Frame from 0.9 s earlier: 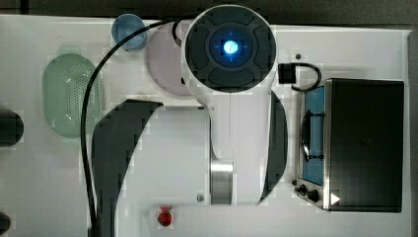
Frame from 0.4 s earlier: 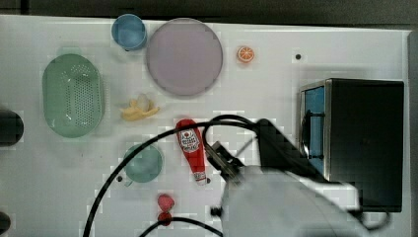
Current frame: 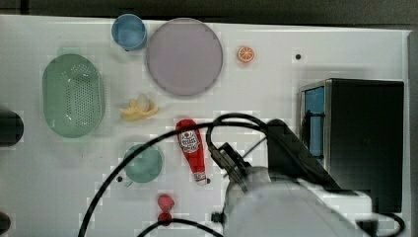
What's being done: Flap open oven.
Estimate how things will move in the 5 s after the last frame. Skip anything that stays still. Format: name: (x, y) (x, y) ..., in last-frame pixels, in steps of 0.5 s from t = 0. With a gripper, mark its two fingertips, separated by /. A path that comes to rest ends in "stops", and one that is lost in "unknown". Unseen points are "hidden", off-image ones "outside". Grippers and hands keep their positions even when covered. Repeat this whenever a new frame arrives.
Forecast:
oven door with blue panel: (313, 136) (313, 136) (313, 136) (313, 136) (313, 136) (313, 136) (313, 136) (313, 136) (311, 136) (295, 134) (279, 133)
gripper: (255, 186)/(234, 161) (248, 178)/(238, 166) (270, 152)/(258, 144) (302, 158)/(290, 153) (319, 145)/(307, 142) (331, 146)/(319, 144) (326, 145)/(315, 143) (326, 144)/(314, 142) (318, 141)/(307, 140) (290, 135)/(280, 135) (262, 137)/(253, 137)

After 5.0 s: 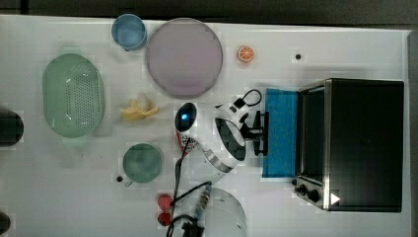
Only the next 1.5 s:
gripper: (261, 137)/(253, 138) (256, 138)/(249, 139) (254, 138)/(247, 138) (240, 113)/(231, 109)

